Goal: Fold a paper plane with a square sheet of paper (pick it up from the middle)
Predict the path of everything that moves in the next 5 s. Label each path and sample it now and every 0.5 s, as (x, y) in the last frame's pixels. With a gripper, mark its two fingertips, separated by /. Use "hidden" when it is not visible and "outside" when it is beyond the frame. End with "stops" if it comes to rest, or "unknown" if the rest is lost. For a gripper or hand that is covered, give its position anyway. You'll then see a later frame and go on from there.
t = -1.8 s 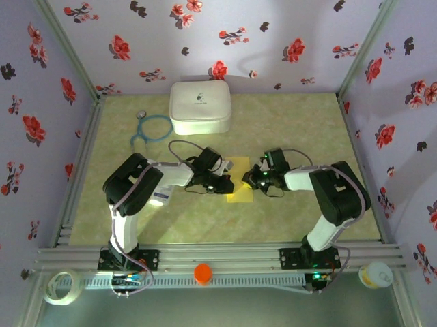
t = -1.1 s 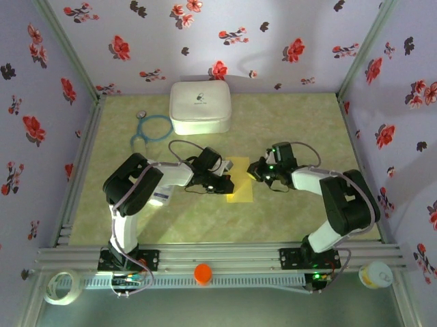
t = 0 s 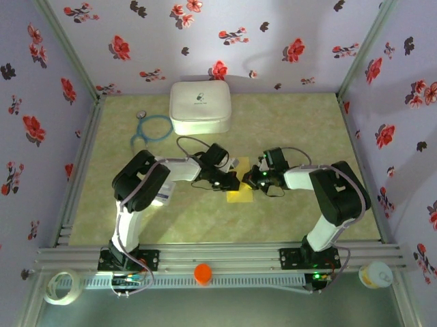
robot's left gripper: (239, 191)/(240, 190) (233, 198)/(234, 198) (228, 201)/(228, 201) (238, 177)/(239, 177) (238, 180)/(238, 180) (235, 186)/(235, 186) stops
robot's right gripper: (243, 182)/(243, 182) (243, 182)/(243, 182) (243, 182)/(243, 182) (248, 175)/(252, 178) (251, 184)/(256, 189) (250, 187)/(255, 192) (248, 190)/(254, 195) (246, 194)/(251, 198) (242, 189)/(248, 194) (242, 179)/(248, 184) (244, 177)/(247, 180)

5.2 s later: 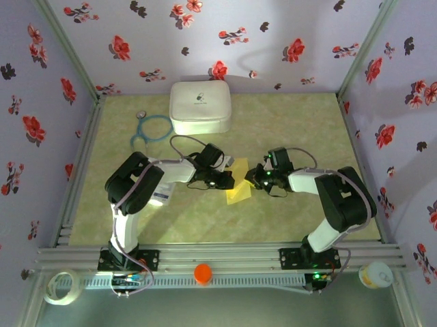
yellow paper sheet: (237, 181) (240, 176) (246, 171) (253, 174) (251, 177) (236, 179) (231, 180) stops
robot's left gripper: (234, 187)/(234, 187) (228, 181)/(231, 181) (200, 163)/(211, 165) (178, 160)/(202, 163) (165, 164)/(190, 165) (155, 163)/(177, 161) (172, 166)/(184, 166) (201, 171)/(212, 170) (207, 177)/(217, 177) (212, 183)/(218, 181) (213, 181)/(219, 179)
robot's right gripper: (245, 179)/(247, 180) (248, 175)/(248, 175) (251, 169)/(252, 169) (257, 169)/(258, 169) (256, 167)/(256, 167) (230, 179)/(232, 178) (228, 171)/(235, 173) (239, 178)/(239, 178) (236, 182)/(237, 182) stops

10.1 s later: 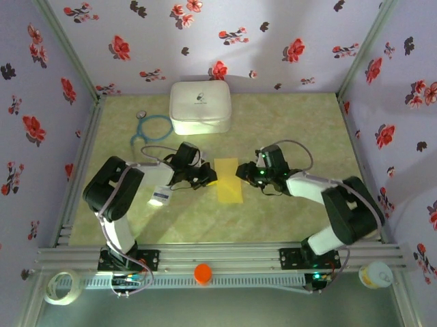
robot's left gripper: (218, 180)/(218, 180) (217, 181)/(217, 181) (217, 180)/(217, 180) (217, 180)/(217, 180) (217, 180)/(217, 180) (206, 175)/(212, 171) (208, 166)/(211, 165) (220, 174)/(221, 173) (221, 178)/(221, 177) stops
robot's right gripper: (236, 174)/(241, 177) (220, 206)/(227, 198) (220, 205)/(226, 195) (222, 198)/(226, 192) (223, 195)/(223, 195) (223, 193)/(223, 192) (216, 199)/(216, 199) (218, 201)/(219, 201) (224, 198)/(224, 198) (226, 193)/(226, 193) (228, 193)/(229, 193)

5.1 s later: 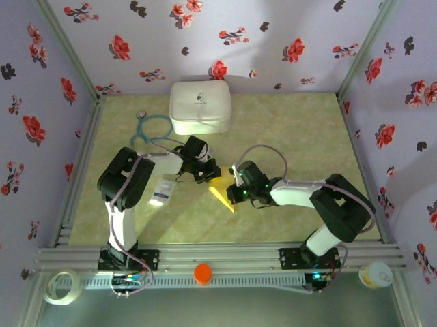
robot's left gripper: (221, 178)/(221, 177) (221, 178)/(221, 177) (221, 178)/(221, 177) (220, 177)/(221, 177) (216, 168)/(219, 167) (220, 184)/(220, 184) (222, 186)/(222, 186) (221, 189)/(221, 189) stops

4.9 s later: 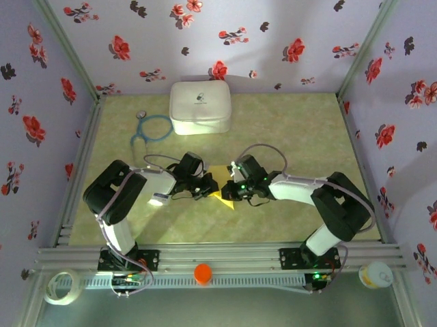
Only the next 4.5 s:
robot's right gripper: (222, 195)/(222, 195) (220, 197)/(220, 197) (223, 201)/(224, 201) (219, 201)/(220, 201) (221, 203)/(223, 203) (223, 203)/(225, 203) (228, 207)/(228, 207) (230, 208)/(231, 208) (226, 195)/(226, 195) (227, 200)/(227, 200)

